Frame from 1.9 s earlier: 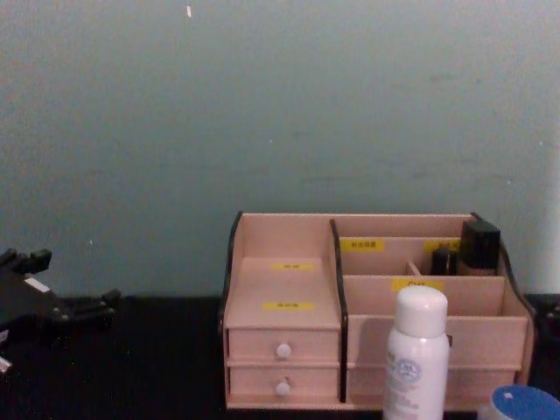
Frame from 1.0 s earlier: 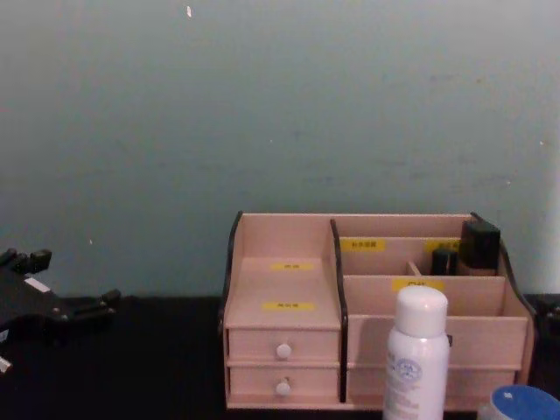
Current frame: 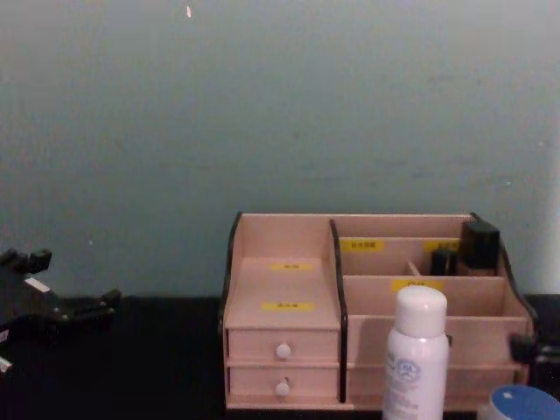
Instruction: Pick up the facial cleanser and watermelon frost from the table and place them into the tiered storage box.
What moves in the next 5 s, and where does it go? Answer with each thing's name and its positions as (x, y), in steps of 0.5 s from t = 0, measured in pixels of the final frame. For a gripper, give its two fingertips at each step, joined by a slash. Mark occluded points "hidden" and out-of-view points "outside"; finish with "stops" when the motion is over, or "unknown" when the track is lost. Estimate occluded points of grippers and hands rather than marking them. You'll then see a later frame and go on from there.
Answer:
white bottle: (417, 385) (417, 385) (417, 385) (417, 385) (417, 385) (417, 384) (419, 374) (423, 274) (414, 197) (399, 187) (394, 203)
robot's right gripper: (515, 345)/outside (444, 383)/(488, 328) (409, 400)/(451, 349) (391, 390)/(435, 344) (391, 388)/(436, 343) (398, 379)/(427, 349) (399, 377)/(425, 350) (410, 268)/(436, 250) (398, 177)/(428, 165) (382, 182)/(412, 169) (377, 195)/(407, 183)

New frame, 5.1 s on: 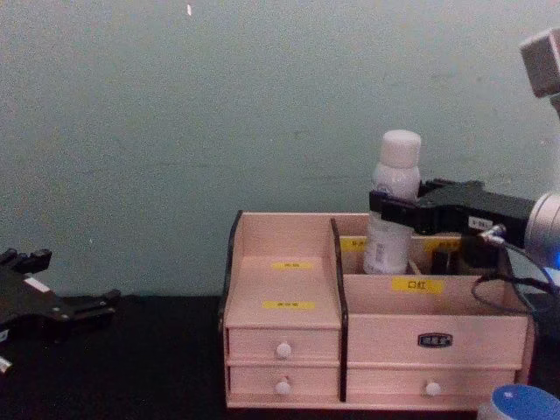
white bottle: (393, 207) (392, 229) (392, 234) (388, 244) (385, 249) stops
robot's right gripper: (377, 201)/(407, 188) (376, 224)/(405, 212) (376, 230)/(405, 218) (371, 231)/(409, 215) (369, 230)/(418, 208) (413, 201)/(463, 176) (506, 285)/(553, 252) (529, 382)/outside (511, 412)/(558, 373) outside/(548, 389) outside/(545, 396)

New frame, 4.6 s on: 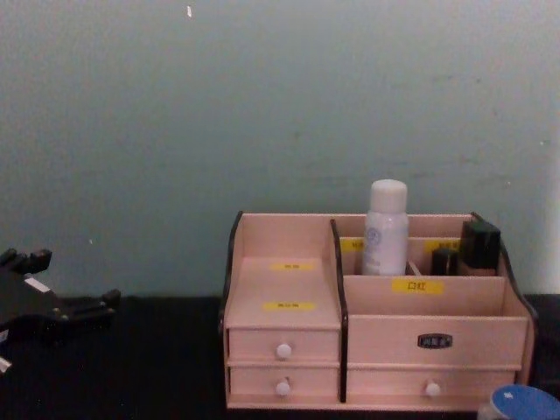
clear jar with blue lid: (521, 418) (521, 418) (521, 418) (521, 418) (521, 418) (511, 417) (487, 409) (403, 322) (338, 274) (307, 261) (298, 267)
robot's right gripper: outside/(547, 392) outside/(545, 395) outside/(546, 395) outside/(546, 395) outside/(539, 399) outside/(538, 400) (471, 397)/(498, 366) (383, 312)/(412, 286) (318, 264)/(348, 241) (288, 252)/(319, 231) (280, 259)/(312, 240)

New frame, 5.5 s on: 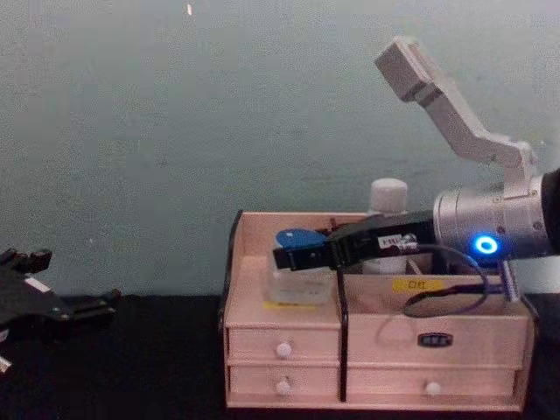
robot's right gripper: (281, 258)/(313, 240) (278, 259)/(315, 239) (275, 261)/(320, 236) (319, 226)/(364, 200) (479, 227)/(530, 201) outside outside outside stops

